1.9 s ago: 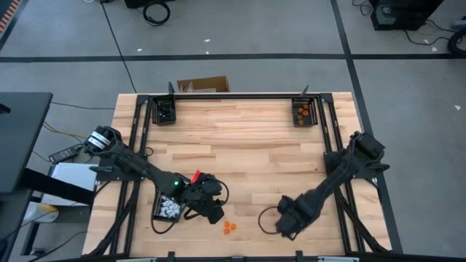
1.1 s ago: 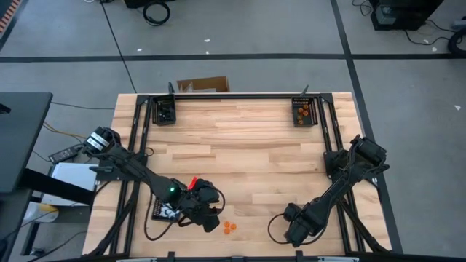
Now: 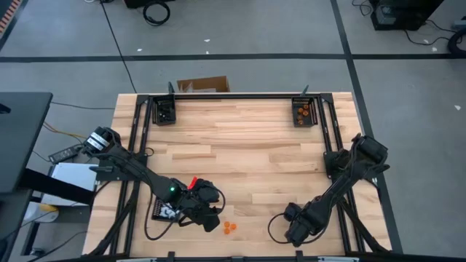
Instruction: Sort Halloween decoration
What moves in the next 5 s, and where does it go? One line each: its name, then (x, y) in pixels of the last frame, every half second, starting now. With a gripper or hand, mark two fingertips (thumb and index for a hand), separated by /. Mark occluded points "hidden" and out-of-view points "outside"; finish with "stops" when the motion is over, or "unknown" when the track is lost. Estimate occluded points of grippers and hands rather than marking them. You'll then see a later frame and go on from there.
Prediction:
robot's left gripper: (219, 201)/(222, 210) (221, 190)/(224, 199) (218, 163)/(222, 171) (217, 142)/(223, 149) (214, 154)/(219, 161) (207, 193)/(210, 203) (216, 217)/(217, 227) (214, 220)/(217, 230) (214, 220)/(217, 229) (214, 220)/(217, 229) (218, 212)/(221, 221)
robot's right gripper: (303, 231)/(306, 227) (292, 187)/(295, 183) (297, 125)/(300, 122) (298, 112)/(305, 107) (281, 119)/(289, 113) (247, 188)/(250, 177) (231, 235)/(230, 222) (235, 235)/(234, 223) (234, 231)/(233, 223) (236, 228)/(236, 223) (265, 175)/(266, 170)

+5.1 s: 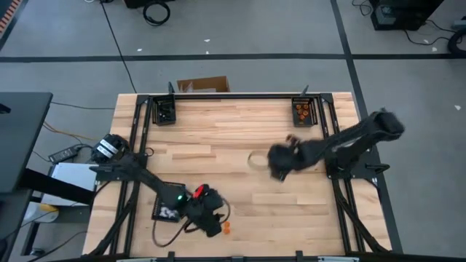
robot's left gripper: (221, 207)/(224, 216) (233, 179)/(235, 187) (231, 173)/(235, 180) (224, 196)/(227, 204) (210, 220)/(214, 229) (199, 228)/(202, 238) (197, 230)/(200, 239) (198, 226)/(201, 235) stops
robot's right gripper: (274, 161)/(276, 157) (300, 120)/(304, 118) (295, 114)/(304, 111) (265, 152)/(271, 146) (242, 211)/(242, 200) (224, 232)/(222, 220) (227, 230)/(226, 220) (229, 229)/(227, 221) (229, 229)/(226, 219) (226, 232)/(223, 223) (225, 226)/(223, 220)

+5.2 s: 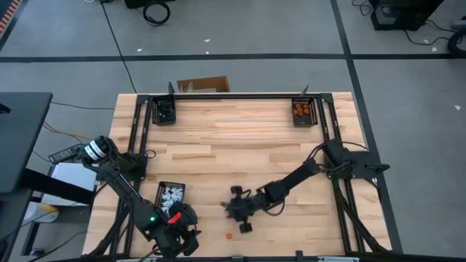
passer-by's hand: outside outside outside outside (453, 146)/(449, 140) (432, 155)/(427, 150) outside outside outside outside outside
robot's left gripper: (198, 223)/(202, 232) (204, 209)/(208, 218) (223, 178)/(227, 186) (224, 166)/(228, 174) (221, 176)/(225, 184) (210, 209)/(212, 219) (202, 225)/(204, 235) (199, 226)/(201, 236) (198, 224)/(200, 234) (198, 220)/(200, 230) (206, 207)/(210, 216)
robot's right gripper: (227, 218)/(225, 213) (254, 173)/(254, 168) (291, 118)/(295, 115) (293, 110)/(302, 107) (266, 144)/(270, 138) (254, 199)/(253, 188) (232, 240)/(229, 228) (229, 246)/(226, 235) (230, 240)/(229, 236) (233, 220)/(232, 216) (258, 170)/(259, 166)

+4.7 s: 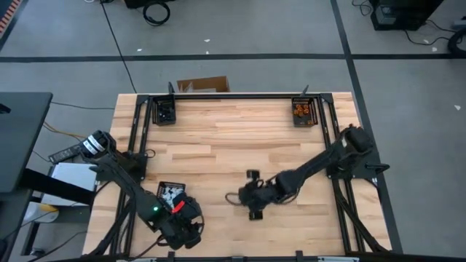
robot's left gripper: (200, 216)/(203, 225) (211, 197)/(215, 206) (224, 148)/(229, 153) (205, 136)/(212, 140) (166, 144)/(172, 150) (215, 144)/(216, 148) (189, 142)/(189, 142) (181, 145)/(181, 146) (181, 147)/(181, 147) (182, 150)/(182, 151) (183, 152)/(183, 153)
robot's right gripper: (240, 200)/(240, 196) (273, 152)/(274, 149) (295, 113)/(299, 110) (280, 112)/(285, 110) (265, 109)/(269, 106) (253, 126)/(254, 122) (272, 133)/(272, 133) (284, 137)/(284, 137) (294, 137)/(294, 137) (289, 147)/(289, 147) (287, 147)/(287, 146)

